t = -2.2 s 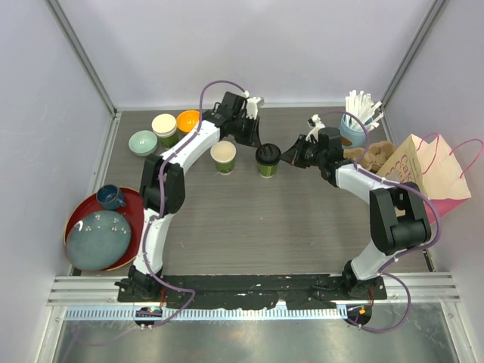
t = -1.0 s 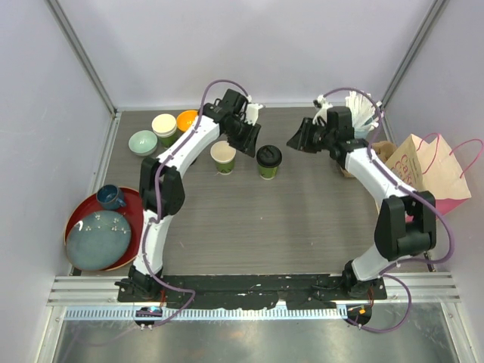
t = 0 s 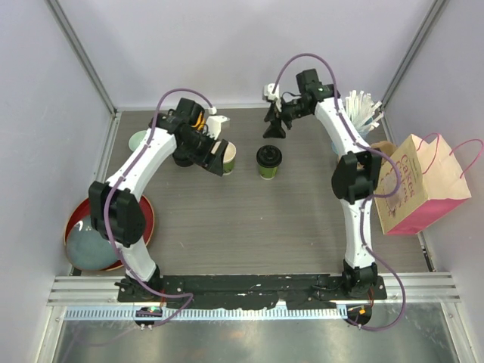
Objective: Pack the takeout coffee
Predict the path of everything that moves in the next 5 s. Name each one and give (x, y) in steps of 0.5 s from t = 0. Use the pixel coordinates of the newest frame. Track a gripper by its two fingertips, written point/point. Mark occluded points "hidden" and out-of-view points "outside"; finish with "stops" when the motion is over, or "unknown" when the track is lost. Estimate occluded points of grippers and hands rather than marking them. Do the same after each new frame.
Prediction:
green coffee cup with black lid: (268, 162) (270, 162) (273, 165) (276, 166) (277, 167) (278, 167) (278, 168) (278, 171) (280, 169) (282, 164) (282, 162)
robot's left gripper: (211, 166)/(223, 174) (209, 168)/(221, 175) (209, 167)/(221, 175) (209, 167)/(221, 175) (209, 167)/(221, 175) (209, 168)/(220, 175) (209, 168)/(220, 175) (209, 168)/(220, 175) (209, 168)/(220, 174) (221, 169)/(231, 175) (240, 161)/(250, 164)
robot's right gripper: (262, 137)/(262, 122) (264, 155)/(262, 143) (266, 155)/(265, 150) (271, 157)/(270, 150) (273, 151)/(271, 140) (272, 151)/(270, 143) (272, 152)/(270, 144) (272, 156)/(272, 153) (283, 157)/(283, 155) (286, 143)/(287, 142) (292, 152)/(293, 151)

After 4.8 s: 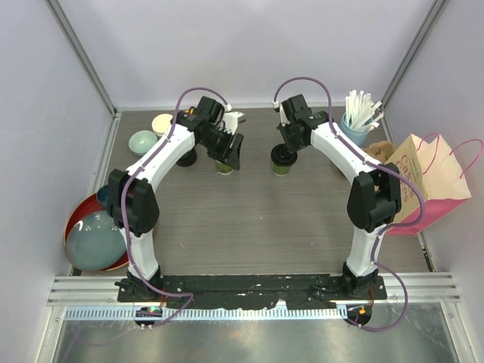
robot's left gripper: (230, 164)/(240, 168) (248, 160)/(258, 162) (255, 150)/(263, 151) (258, 155)/(266, 155) (260, 155)/(266, 155) (262, 156)/(267, 156) (263, 157)/(267, 156) (266, 158)/(266, 158) (266, 159)/(266, 159) (268, 157)/(269, 157) (266, 158)/(270, 158)
robot's right gripper: (292, 150)/(293, 149) (285, 153)/(293, 150) (302, 149)/(310, 149) (290, 157)/(294, 158) (293, 156)/(295, 156) (291, 157)/(294, 157) (289, 158)/(292, 159) (290, 160)/(291, 160) (290, 162)/(291, 162) (292, 162)/(293, 162) (292, 166)/(294, 167)

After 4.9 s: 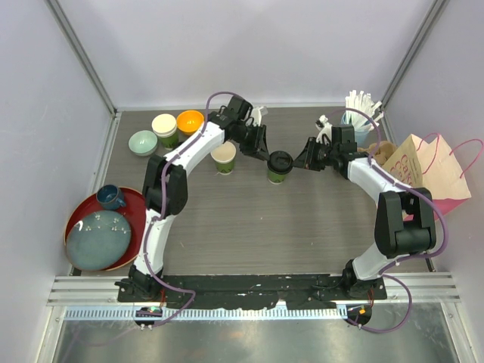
black plastic lid: hidden hidden (184, 153) (184, 153) (184, 153) (184, 153) (184, 153) (184, 153) (186, 152) (187, 151) (190, 143)
robot's left gripper: (266, 159)/(270, 159) (265, 152)/(271, 152) (225, 136)/(238, 142) (179, 155)/(189, 156) (177, 130)/(188, 134) (178, 138)/(184, 143) (179, 143)/(183, 147) (179, 142)/(183, 146) (182, 143)/(182, 144) (180, 145)/(180, 145) (177, 138)/(177, 138)
robot's right gripper: (292, 165)/(294, 165) (292, 159)/(295, 159) (303, 150)/(308, 150) (306, 155)/(312, 155) (303, 157)/(309, 157) (301, 159)/(307, 158) (300, 160)/(305, 160) (297, 163)/(303, 162) (295, 167)/(301, 165) stops

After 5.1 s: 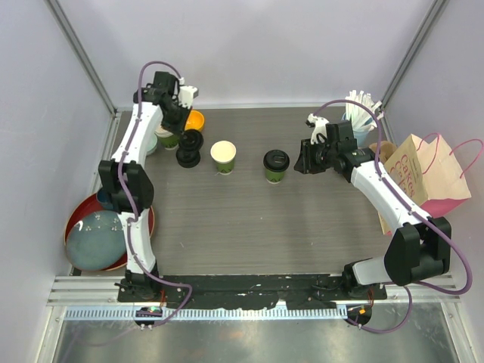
black plastic lid: (191, 141) (218, 146) (221, 150) (223, 147) (225, 147) (224, 145) (223, 142) (222, 147) (222, 149) (223, 150) (227, 154)
robot's left gripper: (184, 136)/(184, 136) (212, 140)/(212, 140) (215, 142)/(215, 142) (217, 138)/(217, 138) (220, 140)/(220, 140) (219, 140)/(219, 140) (217, 134)/(218, 134) (216, 140)/(217, 140) (218, 141)/(218, 141) (219, 143)/(219, 143) (223, 145)/(224, 145)

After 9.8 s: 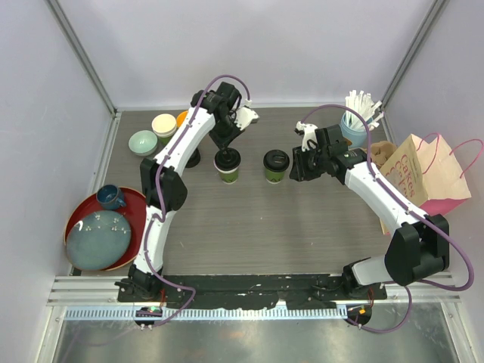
robot's left gripper: (224, 150)/(224, 151) (224, 150)/(224, 150) (224, 149)/(224, 149) (223, 152)/(223, 152) (223, 152)/(223, 152) (222, 150)/(224, 153) (221, 147)/(226, 154) (214, 132)/(223, 144) (194, 158)/(203, 160) (205, 153)/(212, 153) (210, 151)/(218, 150)
robot's right gripper: (291, 177)/(296, 175) (291, 177)/(296, 175) (290, 177)/(296, 175) (290, 178)/(296, 176) (290, 180)/(296, 178) (290, 180)/(296, 178) (290, 180)/(296, 178) (284, 163)/(293, 160) (232, 145)/(242, 142) (228, 148)/(236, 145) (227, 151)/(235, 149)

